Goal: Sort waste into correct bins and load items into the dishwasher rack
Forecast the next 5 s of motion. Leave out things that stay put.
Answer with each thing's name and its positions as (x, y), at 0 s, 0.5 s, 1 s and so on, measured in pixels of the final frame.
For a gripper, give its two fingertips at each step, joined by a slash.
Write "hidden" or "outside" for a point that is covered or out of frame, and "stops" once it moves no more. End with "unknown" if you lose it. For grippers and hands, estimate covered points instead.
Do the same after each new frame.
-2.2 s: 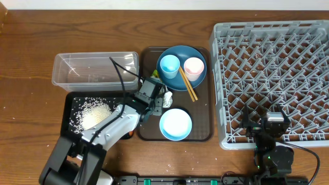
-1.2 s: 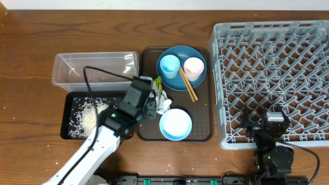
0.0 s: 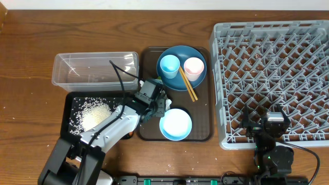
yellow-green foil wrapper: (158, 89) (151, 84) (141, 75) (131, 68) (122, 64) (112, 61) (106, 62) (105, 69) stops
robot's left gripper: (157, 105)/(159, 105) (156, 110)/(157, 110) (153, 104)/(154, 104) (127, 73)/(128, 73) (115, 67)/(116, 67) (113, 72)/(115, 72) (105, 69)/(114, 65) (116, 84)/(125, 81) (140, 104)/(151, 101) (141, 99)/(157, 92) (144, 100)/(158, 94)

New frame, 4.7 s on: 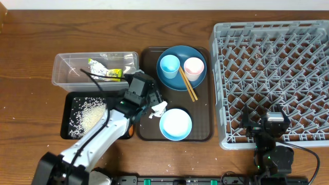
robot's left gripper: (143, 97)/(158, 91) (147, 100)/(161, 95) (146, 97)/(161, 94) (152, 97)/(155, 96) (153, 91)/(153, 91) (151, 94)/(151, 94) (153, 100)/(157, 100) (150, 92)/(165, 92) (151, 98)/(166, 98) (160, 92)/(161, 92) (140, 73)/(141, 73)

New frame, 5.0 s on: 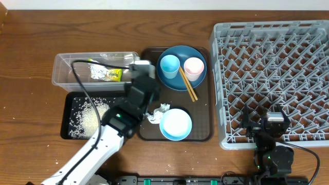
light blue bowl: (176, 124) (176, 124) (176, 124) (176, 124) (176, 124) (176, 124) (173, 119) (172, 118) stops
robot's left gripper: (143, 75)/(144, 75) (109, 67)/(110, 66) (103, 69)/(117, 64) (119, 101)/(136, 97) (137, 115)/(157, 113) (147, 110)/(167, 107) (146, 113)/(163, 110) (149, 109)/(167, 106) (144, 109)/(163, 104) (145, 111)/(163, 106) (143, 106)/(161, 100)

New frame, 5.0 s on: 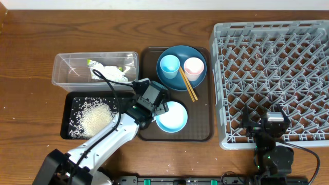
light blue bowl: (171, 117) (172, 117) (175, 121) (177, 123) stops
robot's left gripper: (143, 106)/(161, 100) (143, 109)/(159, 103) (143, 115)/(161, 111) (144, 116)/(158, 113) (150, 115)/(150, 115) (147, 89)/(148, 89) (115, 68)/(116, 68) (110, 70)/(121, 64) (126, 86)/(141, 80) (135, 113)/(151, 106) (134, 116)/(152, 108)

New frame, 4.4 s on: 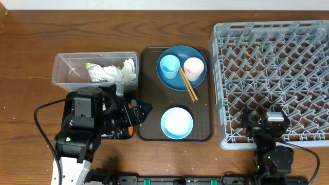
robot's left gripper: (134, 113)/(151, 106) (135, 114)/(152, 106) (134, 119)/(152, 111) (139, 121)/(155, 111) (135, 119)/(153, 111) (127, 117)/(147, 110) (128, 105)/(145, 99) (138, 70)/(156, 63) (153, 62)/(168, 58) (157, 66)/(165, 63) (159, 66)/(163, 65)
robot's right gripper: (246, 105)/(276, 105) (246, 105)/(276, 105) (239, 106)/(268, 104) (232, 119)/(259, 109) (236, 138)/(261, 128) (238, 146)/(252, 140) (234, 149)/(261, 139) stops

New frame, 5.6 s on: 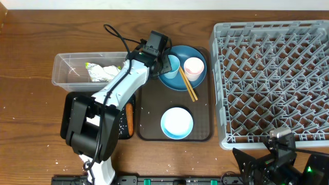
light blue cup: (170, 66) (171, 67) (170, 67) (164, 60) (172, 72) (185, 89) (200, 102) (208, 112) (211, 118) (215, 124) (217, 128)
wooden chopsticks: (188, 84) (188, 84) (185, 80) (182, 79) stops
robot's left gripper: (159, 67)/(163, 66) (162, 69)/(166, 67) (163, 69)/(163, 69) (150, 65)/(150, 65) (159, 74)/(160, 74) (171, 87)/(172, 87) (190, 100)/(190, 100) (197, 105)/(198, 106) (201, 111)/(202, 111) (204, 115)/(204, 115) (205, 117)/(206, 117)
robot's right gripper: (234, 149)/(261, 139) (234, 149)/(261, 139) (234, 149)/(261, 139) (234, 149)/(261, 139) (234, 149)/(261, 139) (233, 152)/(259, 142) (223, 159)/(243, 140) (222, 154)/(242, 131) (216, 153)/(230, 122) (217, 150)/(230, 121) (217, 150)/(230, 121)

